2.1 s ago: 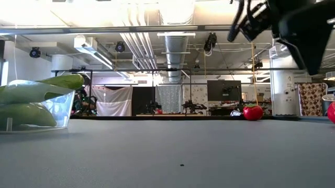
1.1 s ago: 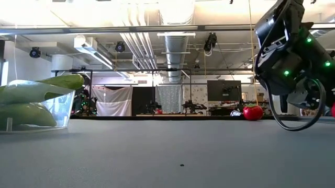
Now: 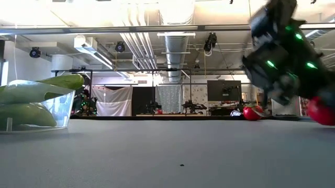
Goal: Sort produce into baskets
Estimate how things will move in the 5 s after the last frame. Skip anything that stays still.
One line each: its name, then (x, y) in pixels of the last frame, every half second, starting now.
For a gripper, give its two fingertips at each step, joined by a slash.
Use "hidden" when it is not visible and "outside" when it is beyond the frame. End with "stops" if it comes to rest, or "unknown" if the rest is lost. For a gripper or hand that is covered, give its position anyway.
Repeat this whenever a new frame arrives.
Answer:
red tomato: (322, 110) (199, 50) (140, 69) (129, 108) (128, 112) (137, 111) (146, 112) (152, 112) (140, 112) (100, 112) hidden
robot's left gripper: outside (16, 25)/outside (24, 32)/outside (47, 26)/(38, 10) (64, 34)/(66, 16) (79, 57)/(91, 26) (111, 78)/(135, 49) (137, 111)/(168, 85) (137, 125)/(172, 102) (107, 135)/(131, 123) (19, 56)/(11, 49)
robot's right gripper: outside (150, 30)/(167, 51) (114, 80)/(144, 99) (117, 126)/(147, 125) (121, 64)/(156, 78) (144, 23)/(172, 41) (180, 21)/(196, 34) outside/(194, 14) (181, 2)/(191, 13) (180, 2)/(192, 13) (173, 11)/(190, 20)

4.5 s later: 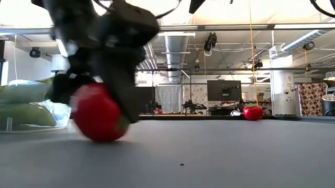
red tomato: (253, 112) (253, 112) (253, 112) (253, 112) (253, 112) (253, 112) (253, 112) (253, 112) (250, 111) (242, 109) (225, 95)
robot's left gripper: (107, 135)/(131, 123) (19, 56)/(11, 49) outside outside outside outside outside outside outside outside outside
robot's right gripper: (180, 2)/(192, 13) (173, 11)/(190, 20) (177, 42)/(202, 49) outside/(170, 17) outside (190, 3)/(213, 22) (208, 48)/(224, 46) (238, 95)/(255, 91) (244, 112)/(261, 109) (243, 116)/(256, 114) (215, 102)/(226, 102)

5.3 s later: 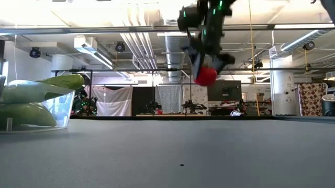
red tomato: (205, 75) (207, 46) (166, 52) (125, 59) (117, 103) (96, 113) (103, 111) (97, 112) (89, 113) (92, 113) (98, 112)
robot's left gripper: outside outside outside outside outside outside outside (28, 41)/outside (92, 71)/(76, 60) (114, 89)/(103, 79) (122, 101)/(110, 96)
robot's right gripper: (196, 80)/(210, 83) (189, 50)/(213, 64) (152, 10)/(182, 43) (90, 18)/(125, 62) (89, 116)/(128, 133) (66, 84)/(114, 112) outside/(125, 23) outside outside outside/(167, 8) outside/(166, 13)

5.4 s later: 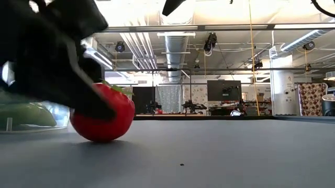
red tomato: (102, 112) (74, 51) (51, 2) hidden hidden hidden hidden hidden hidden hidden hidden
robot's left gripper: (125, 109)/(114, 113) (110, 128)/(99, 128) (65, 8)/outside outside outside outside outside outside outside outside (105, 14)/outside
robot's right gripper: outside/(165, 15) (147, 0)/(168, 16) outside/(171, 14) outside/(161, 5) outside/(155, 8) outside outside outside outside outside outside

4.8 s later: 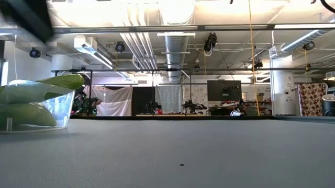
robot's left gripper: (43, 51)/(49, 42) outside outside (138, 17)/(142, 11) (156, 22)/(160, 12) (154, 28)/(157, 17) (144, 20)/(145, 6) (124, 16)/outside (92, 20)/(77, 2) (84, 38)/(69, 23) (89, 48)/(79, 35)
robot's right gripper: outside (173, 22)/(182, 17) (165, 46)/(169, 46) (165, 45)/(167, 47) (188, 15)/(188, 19) outside/(230, 0) outside (266, 55)/(264, 57) (263, 64)/(261, 65) (263, 65)/(262, 67) (264, 67)/(262, 68)

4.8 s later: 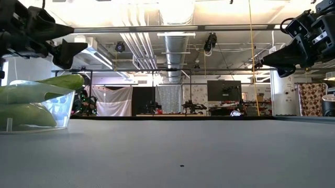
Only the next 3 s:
robot's left gripper: (87, 45)/(74, 32) (89, 56)/(80, 45) stops

